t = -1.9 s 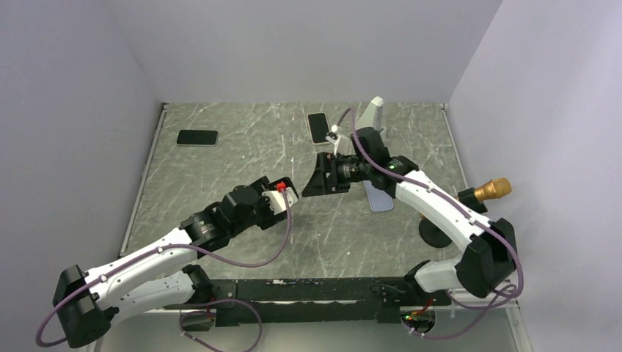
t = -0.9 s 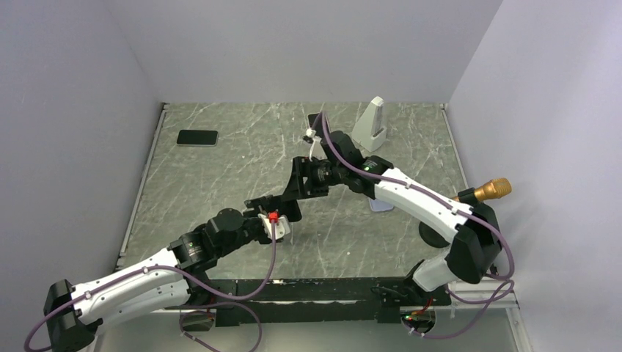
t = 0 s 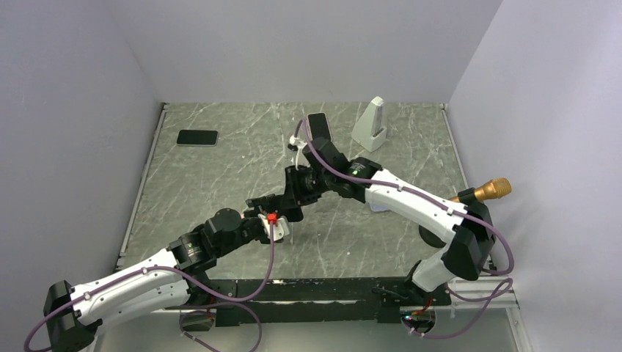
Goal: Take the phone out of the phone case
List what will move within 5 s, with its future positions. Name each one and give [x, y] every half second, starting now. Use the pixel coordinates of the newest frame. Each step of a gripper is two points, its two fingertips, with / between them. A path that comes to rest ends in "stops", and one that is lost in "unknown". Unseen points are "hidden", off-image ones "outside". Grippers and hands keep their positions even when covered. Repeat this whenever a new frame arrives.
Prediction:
black phone with purple edge: [281, 208] [303, 186] [312, 168] [311, 163] [311, 163] [315, 171] [313, 192] [310, 200] [312, 198] [321, 182] [330, 163]
black phone case: [281, 208] [303, 186] [312, 168] [311, 163] [311, 163] [315, 171] [313, 192] [310, 200] [312, 198] [321, 182] [330, 163]
robot's left gripper: [275, 197]/[284, 219] [266, 176]/[289, 202] [259, 166]/[276, 164] [295, 168]/[297, 168] [304, 167]/[305, 167] [312, 169]/[312, 169] [306, 190]/[307, 192] [304, 199]/[304, 200] [304, 198]/[305, 199] [290, 183]/[300, 198] [293, 177]/[299, 183]
robot's right gripper: [282, 205]/[287, 204] [308, 186]/[310, 186] [325, 171]/[325, 171] [323, 165]/[323, 165] [322, 166]/[322, 166] [321, 176]/[330, 173] [316, 191]/[324, 182] [313, 189]/[315, 184] [307, 189]/[308, 187] [323, 170]/[324, 170] [339, 149]/[339, 150]

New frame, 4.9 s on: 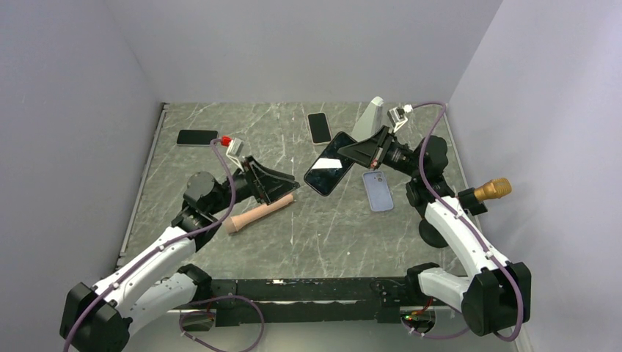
black phone with purple edge: [330, 163] [331, 163] [333, 163] [336, 162] [335, 157] [328, 151] stops
black phone case: [330, 163] [331, 163] [333, 163] [336, 162] [335, 157] [328, 151] stops
robot's left gripper: [293, 177]/[299, 183] [307, 178]/[309, 182] [313, 182]/[313, 182] [316, 187]/[315, 188] [312, 177]/[312, 178] [316, 194]/[323, 202] [317, 181]/[323, 186] [320, 180]/[323, 184] [321, 179]/[321, 179] [318, 189]/[324, 193] [317, 180]/[321, 190]
robot's right gripper: [339, 149]/[339, 150] [340, 148]/[340, 149] [341, 150]/[341, 150] [344, 149]/[342, 150] [342, 142]/[341, 142] [338, 135]/[337, 136] [337, 136]/[337, 137] [337, 137]/[337, 138] [340, 135]/[339, 136] [342, 135]/[341, 136] [339, 140]/[339, 141]

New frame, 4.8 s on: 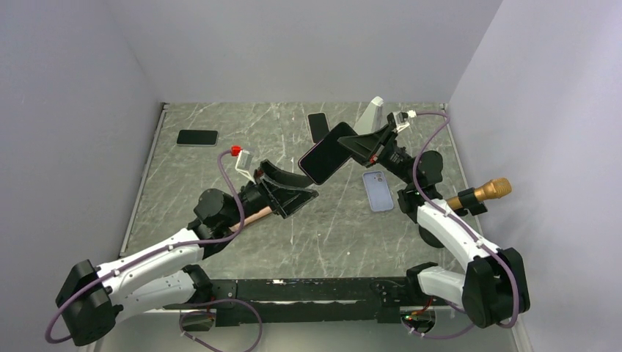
robot's left gripper: [313, 179]/[317, 191] [323, 183]/[324, 187] [324, 182]/[324, 183] [319, 182]/[319, 183] [315, 186]/[315, 187] [310, 185]/[310, 187] [309, 185]/[310, 189] [303, 192]/[305, 207] [305, 181]/[303, 191] [310, 179]/[311, 184] [304, 172]/[307, 169]

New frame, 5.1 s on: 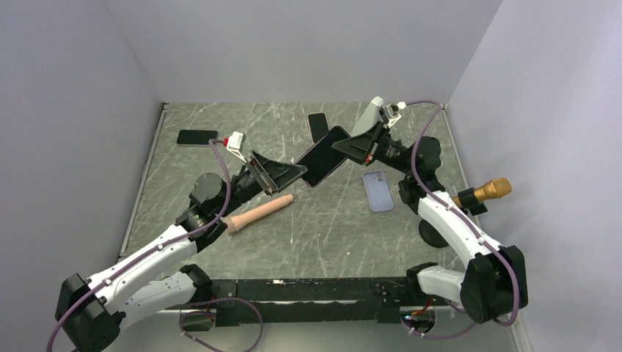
black phone with purple edge: [324, 156] [324, 162] [324, 166] [316, 166] [304, 161] [296, 155] [296, 153] [291, 150] [290, 150] [284, 155] [264, 164]
black phone case: [324, 156] [324, 162] [324, 166] [316, 166] [304, 161] [296, 155] [296, 153] [291, 150] [293, 150] [308, 156] [316, 167]
robot's left gripper: [303, 170]/[305, 166] [311, 175]/[313, 174] [315, 183]/[316, 183] [307, 177]/[307, 177] [297, 173]/[297, 172] [293, 170]/[293, 169] [293, 170]/[293, 168] [289, 167]/[289, 166] [289, 170]/[289, 169] [286, 171]/[286, 170] [257, 181]/[258, 180]
robot's right gripper: [332, 145]/[332, 146] [329, 151]/[328, 151] [328, 154]/[328, 155] [325, 157]/[326, 160] [319, 181]/[320, 182] [306, 188]/[307, 189] [300, 183]/[300, 183] [295, 177]/[295, 178] [294, 176]/[295, 176] [308, 177]/[310, 177] [319, 195]/[320, 195]

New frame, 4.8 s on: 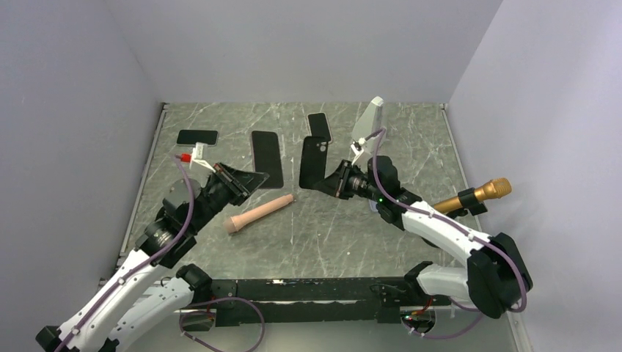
black phone with purple edge: [267, 159] [256, 175] [216, 168] [190, 171] [190, 159] [194, 156] [195, 156] [195, 156] [195, 156] hidden [195, 156]
black phone case: [313, 162] [322, 176] [329, 179] [334, 182] [336, 184] [336, 185] [338, 185] [339, 184] [343, 188] [348, 195] [349, 192]
robot's left gripper: [266, 175]/[267, 174] [255, 187]/[257, 186] [216, 176]/[217, 174] [197, 175]/[196, 173] [195, 157]/[195, 155] [201, 157]/[201, 155] [202, 159]/[201, 150] [209, 164]/[203, 141] [208, 164]/[211, 139] [215, 149]/[238, 147] [217, 153]/[242, 157]
robot's right gripper: [315, 186]/[316, 186] [323, 199]/[325, 199] [331, 204]/[333, 204] [334, 207]/[336, 207] [336, 208]/[338, 208] [337, 209]/[338, 209] [339, 209]/[340, 209] [339, 208]/[341, 208] [344, 208]/[346, 208] [354, 215]/[357, 215] [356, 207]/[358, 208]

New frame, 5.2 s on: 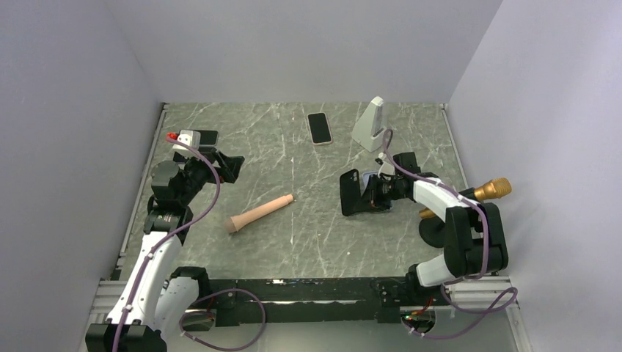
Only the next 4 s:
robot's right gripper: [355, 209]/[357, 209] [355, 206]/[357, 207] [356, 202]/[366, 205] [345, 194]/[370, 195] [320, 156]/[344, 158] [309, 137]/[331, 142] [309, 134]/[331, 137] [306, 137]/[329, 136] [310, 144]/[327, 143]

